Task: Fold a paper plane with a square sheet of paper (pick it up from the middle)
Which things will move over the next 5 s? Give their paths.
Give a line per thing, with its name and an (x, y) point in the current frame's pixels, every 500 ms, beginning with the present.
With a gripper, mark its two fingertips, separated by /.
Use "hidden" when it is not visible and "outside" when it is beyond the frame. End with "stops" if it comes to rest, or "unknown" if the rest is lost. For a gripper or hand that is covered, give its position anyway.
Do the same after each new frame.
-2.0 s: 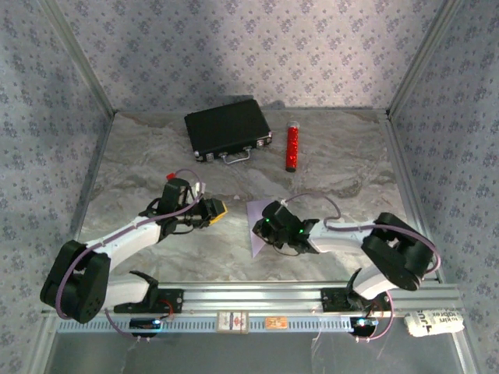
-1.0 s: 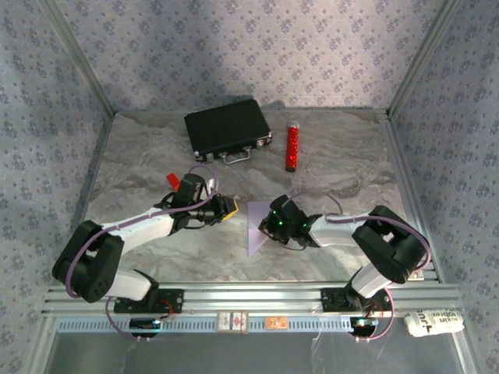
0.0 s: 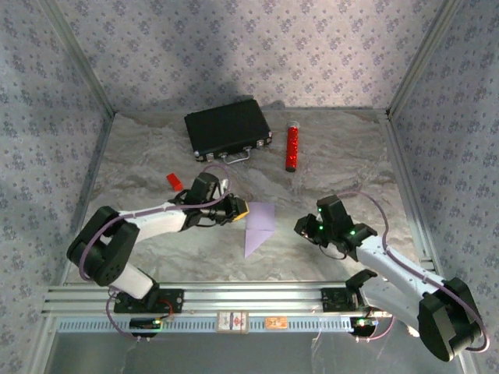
robot's left gripper: (246, 212)/(249, 211) (257, 211)/(259, 210) (254, 216)/(254, 216) stops
robot's right gripper: (296, 228)/(300, 230) (288, 230)/(292, 232) (280, 229)/(284, 231) (279, 231)/(284, 233) (275, 222)/(280, 225) (271, 212)/(277, 215) (269, 211)/(274, 214) (268, 214)/(272, 217) (266, 213)/(270, 215) stops

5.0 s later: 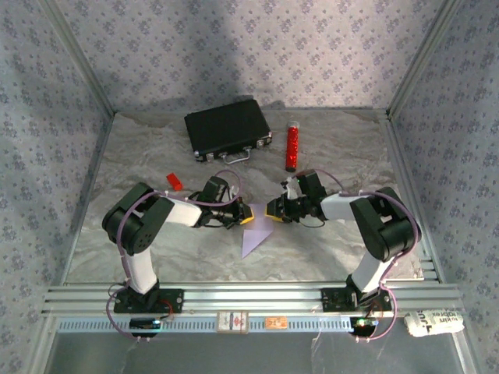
purple folded paper: (257, 224) (258, 224) (257, 225) (256, 225) (256, 225) (256, 225) (260, 219) (263, 217) stops
robot's left gripper: (253, 217)/(253, 217) (253, 217)/(253, 217) (253, 217)/(253, 217) (253, 217)/(253, 217) (253, 217)/(253, 217) (253, 217)/(253, 216) (245, 208)/(251, 204) (254, 232)/(264, 239) (248, 231)/(258, 239) (250, 231)/(256, 237) (249, 230)/(255, 236)

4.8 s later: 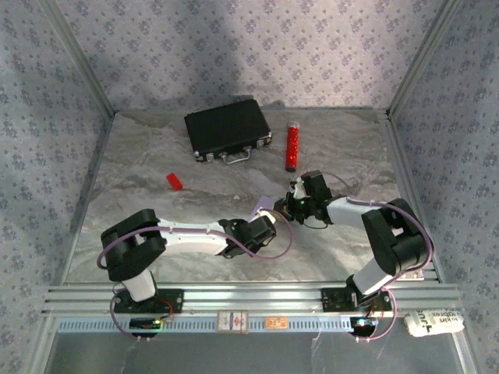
purple folded paper: (264, 215) (264, 214) (264, 214) (265, 214) (266, 215) (267, 217) (269, 219) stops
robot's left gripper: (250, 231)/(256, 236) (249, 230)/(254, 234) (249, 229)/(252, 232) (248, 228)/(253, 232) (251, 229)/(251, 229) (258, 234)/(258, 234) (262, 237)/(262, 237) stops
robot's right gripper: (271, 212)/(272, 212) (272, 212)/(272, 212) (272, 211)/(272, 211) (272, 210)/(272, 210) (272, 210)/(272, 211) (280, 202)/(290, 209) (287, 207)/(298, 214) (285, 210)/(295, 216) (283, 212)/(292, 218) (283, 213)/(293, 220) (279, 207)/(290, 216)

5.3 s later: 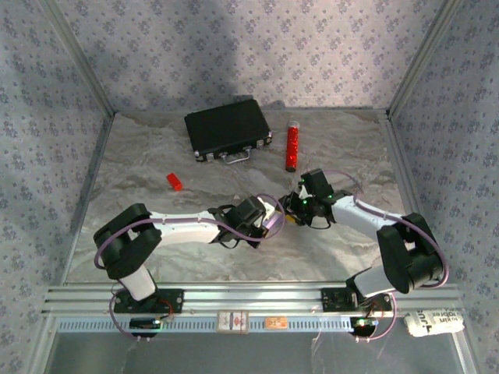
robot's left gripper: (263, 234)/(264, 234) (264, 233)/(266, 235) (259, 232)/(266, 239) (260, 233)/(263, 237) (260, 234)/(263, 236) (264, 236)/(264, 236) (268, 237)/(268, 237) (271, 242)/(271, 242) (276, 243)/(276, 243) stops
robot's right gripper: (277, 210)/(285, 217) (279, 213)/(281, 214) (278, 211)/(279, 212) (278, 211)/(279, 212) (279, 213)/(279, 213) (279, 211)/(285, 215) (295, 206)/(305, 214) (295, 211)/(305, 219) (289, 223)/(292, 224) (282, 225)/(283, 225) (281, 224)/(282, 224)

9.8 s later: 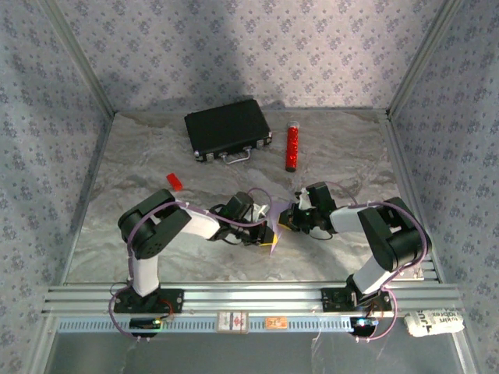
robot's left gripper: (276, 242)/(276, 242) (275, 244)/(276, 244) (275, 246)/(276, 245) (274, 248)/(275, 247) (273, 250)/(273, 250) (272, 253)/(272, 253) (270, 256)/(270, 256) (272, 244)/(273, 244) (282, 239)/(282, 239) (281, 243)/(281, 243) (275, 249)/(275, 249)

